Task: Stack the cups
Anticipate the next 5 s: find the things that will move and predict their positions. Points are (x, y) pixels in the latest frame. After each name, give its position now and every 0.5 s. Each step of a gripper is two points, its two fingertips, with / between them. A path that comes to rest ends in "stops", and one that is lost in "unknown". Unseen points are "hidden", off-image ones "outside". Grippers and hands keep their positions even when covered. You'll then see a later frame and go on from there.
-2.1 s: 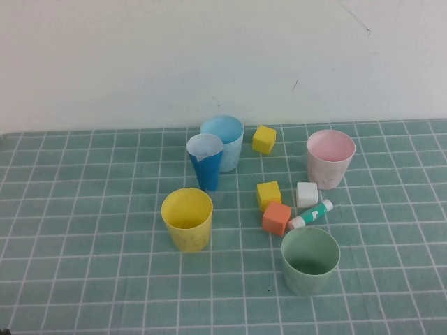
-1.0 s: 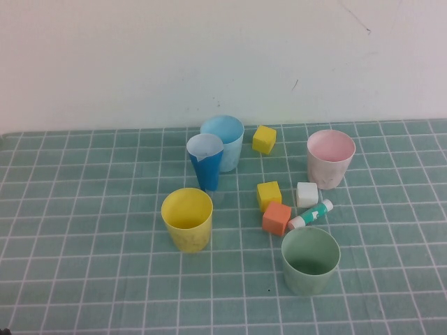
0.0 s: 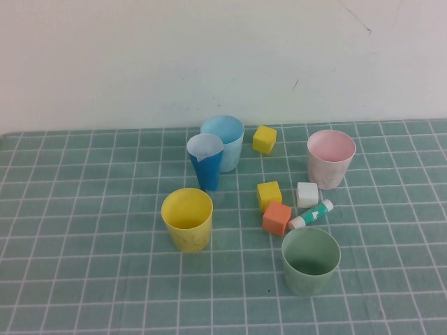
yellow cup: (187, 219) (187, 219) (187, 219) (187, 219) (187, 219) (187, 217) (183, 208) (217, 66) (218, 113) (218, 121) (221, 133)
robot's left gripper: outside outside (60, 125)/(60, 125) (170, 167)/(170, 167) (167, 190)/(170, 191) (160, 211)/(182, 219) (167, 201)/(167, 201) (198, 64)/(199, 64) (204, 101)/(204, 102) (203, 113)/(204, 113) (194, 115)/(213, 121)

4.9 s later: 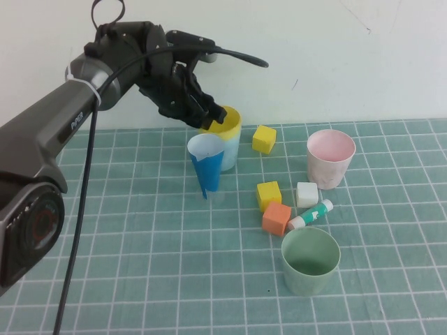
green cup: (310, 260) (310, 260) (310, 260) (310, 260) (312, 243) (327, 166) (337, 129) (337, 147) (333, 151) (326, 138) (231, 92)
pink cup: (330, 158) (330, 158) (330, 158) (330, 158) (330, 158) (330, 158) (332, 158) (334, 158) (332, 159) (323, 145) (224, 98)
robot's left gripper: (196, 119)/(210, 124) (175, 27)/(179, 28) outside (72, 78)/(72, 78) (79, 215)/(79, 215) (68, 281)/(68, 281) (68, 263)/(68, 263) (68, 263)/(68, 263) (69, 263)/(69, 263) (72, 260)/(72, 260) (75, 262)/(75, 262)
robot's right gripper: outside outside (348, 230)/(348, 230) (323, 254)/(333, 232) (322, 258)/(324, 255) (338, 114)/(338, 113) (336, 122)/(337, 121) (332, 135)/(342, 119) (341, 141)/(359, 129) (335, 152)/(337, 151) (237, 89)/(239, 87)

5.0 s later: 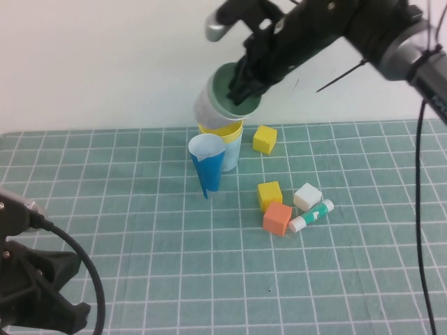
green cup: (231, 92) (233, 102) (233, 110) (228, 113) (223, 117) (219, 120) stops
pink cup: (224, 98) (227, 108) (228, 115) (225, 119) (222, 124) (219, 128) stops
robot's left gripper: (75, 262)/(75, 262) (77, 264)/(77, 264) (77, 264)/(78, 264) (77, 264)/(78, 264) (77, 264)/(78, 264) (72, 261)/(72, 261) (16, 266)/(16, 266) outside outside (6, 318)/(6, 318) outside
robot's right gripper: (237, 89)/(239, 87) (239, 95)/(241, 93) (239, 102)/(240, 100) (234, 108)/(241, 100) (228, 112)/(242, 98) (245, 51)/(249, 45) outside outside outside outside outside

